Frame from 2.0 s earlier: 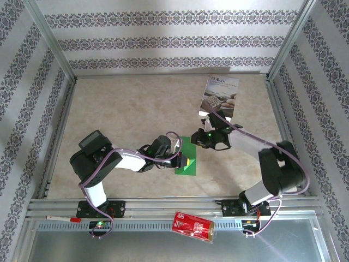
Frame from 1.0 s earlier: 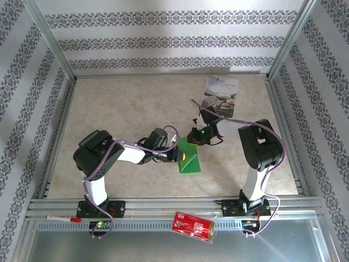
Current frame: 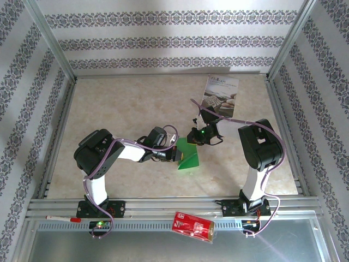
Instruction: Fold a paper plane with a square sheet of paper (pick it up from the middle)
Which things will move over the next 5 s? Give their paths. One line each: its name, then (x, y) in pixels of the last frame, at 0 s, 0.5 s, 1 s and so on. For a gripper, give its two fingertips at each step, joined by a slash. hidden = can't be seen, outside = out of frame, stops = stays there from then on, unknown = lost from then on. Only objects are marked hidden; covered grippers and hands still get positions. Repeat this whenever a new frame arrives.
robot's right gripper: (188, 143)/(190, 143) (188, 141)/(190, 142) (184, 158)/(186, 158) (176, 162)/(177, 163) (178, 166)/(179, 167) (179, 168)/(181, 168) (180, 169)/(182, 169) (181, 167)/(183, 167) (181, 168)/(183, 169) (184, 167)/(186, 168) (185, 169)/(187, 169)

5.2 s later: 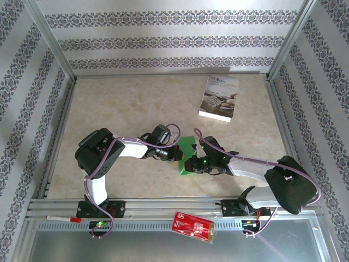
robot's right gripper: (184, 168)/(186, 169) (190, 170)/(191, 170) (190, 170)/(192, 171) (190, 169)/(192, 170) (180, 168)/(182, 169) (179, 170)/(180, 170) (179, 170)/(181, 171) (179, 171)/(180, 171) (179, 173)/(180, 173) (179, 176)/(180, 176) (179, 169)/(180, 170)

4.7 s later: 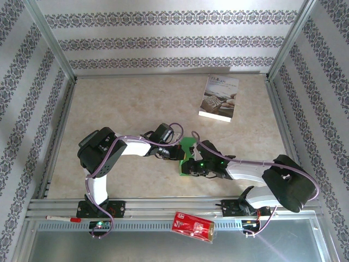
robot's left gripper: (184, 159)/(184, 159) (184, 159)/(184, 159) (184, 159)/(184, 159) (184, 159)/(184, 159) (184, 159)/(184, 159) (184, 159)/(184, 159) (185, 159)/(185, 159) (181, 157)/(186, 158) (183, 165)/(183, 165) (183, 168)/(183, 168) (185, 169)/(185, 170)
robot's right gripper: (181, 171)/(182, 171) (179, 169)/(180, 169) (181, 170)/(182, 170) (186, 168)/(187, 168) (190, 157)/(191, 157) stops

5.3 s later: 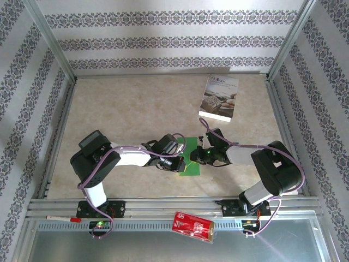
robot's left gripper: (185, 170)/(185, 170) (184, 171)/(184, 171) (183, 172)/(183, 172) (183, 173)/(183, 173) (182, 174)/(182, 174) stops
robot's right gripper: (190, 159)/(191, 160) (190, 159)/(191, 160) (190, 160)/(191, 160) (190, 160)/(191, 161) (188, 161)/(190, 162) (189, 163)/(189, 163) (189, 163)/(189, 163) (188, 160)/(190, 160) (185, 169)/(186, 169) stops

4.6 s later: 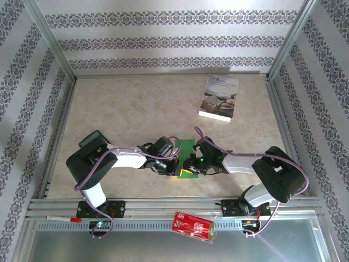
robot's right gripper: (182, 169)/(183, 169) (184, 168)/(184, 168) (189, 164)/(189, 164) (192, 160)/(193, 161) (201, 153)/(201, 153) (188, 160)/(189, 161) (183, 166)/(184, 166) (190, 162)/(190, 162) (193, 159)/(194, 159) (189, 158)/(190, 158) (185, 166)/(185, 166)

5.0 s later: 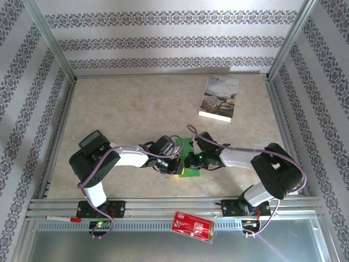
robot's left gripper: (181, 175)/(181, 175) (181, 175)/(181, 175) (182, 175)/(182, 175) (183, 173)/(183, 173) (179, 158)/(184, 158) (173, 157)/(178, 156) (180, 159)/(183, 159) stops
robot's right gripper: (185, 166)/(185, 166) (190, 161)/(190, 161) (194, 158)/(194, 158) (205, 150)/(205, 150) (195, 156)/(196, 157) (194, 162)/(196, 163) (197, 170)/(201, 171) (195, 172)/(199, 174) (191, 169)/(196, 171) (190, 163)/(196, 165) (191, 165)/(197, 167)

